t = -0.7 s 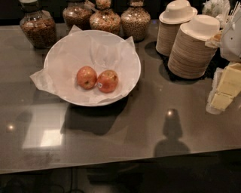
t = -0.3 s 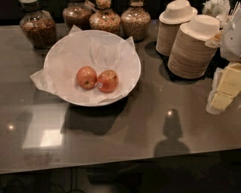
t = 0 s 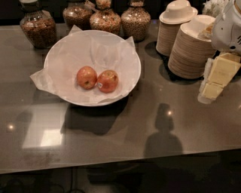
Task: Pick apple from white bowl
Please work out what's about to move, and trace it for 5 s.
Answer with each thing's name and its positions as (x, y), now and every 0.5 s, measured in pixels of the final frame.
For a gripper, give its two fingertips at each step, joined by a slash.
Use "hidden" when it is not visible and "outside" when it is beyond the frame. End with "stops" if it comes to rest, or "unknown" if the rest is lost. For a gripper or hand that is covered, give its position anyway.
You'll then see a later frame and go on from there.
robot gripper: (204, 101)/(200, 37) (169, 73)/(167, 21) (132, 47)/(130, 5) (119, 41)/(119, 2) (111, 49)/(112, 5) (105, 64)/(106, 12) (105, 72)/(106, 18) (107, 79)/(108, 27) (109, 86)/(110, 42) (110, 91)/(112, 54) (114, 94)/(117, 59)

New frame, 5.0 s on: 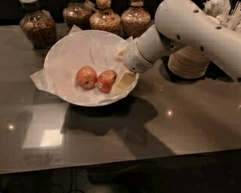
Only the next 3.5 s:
red apple with sticker: (108, 81) (108, 81) (108, 81) (108, 80) (108, 80) (110, 78) (116, 68) (117, 60)
robot gripper: (114, 94)/(117, 59) (111, 96)/(114, 61) (108, 98)/(110, 64) (106, 93)/(107, 70) (106, 93)/(107, 70) (108, 91)/(110, 68) (116, 80)/(117, 57) (117, 74)/(118, 48)

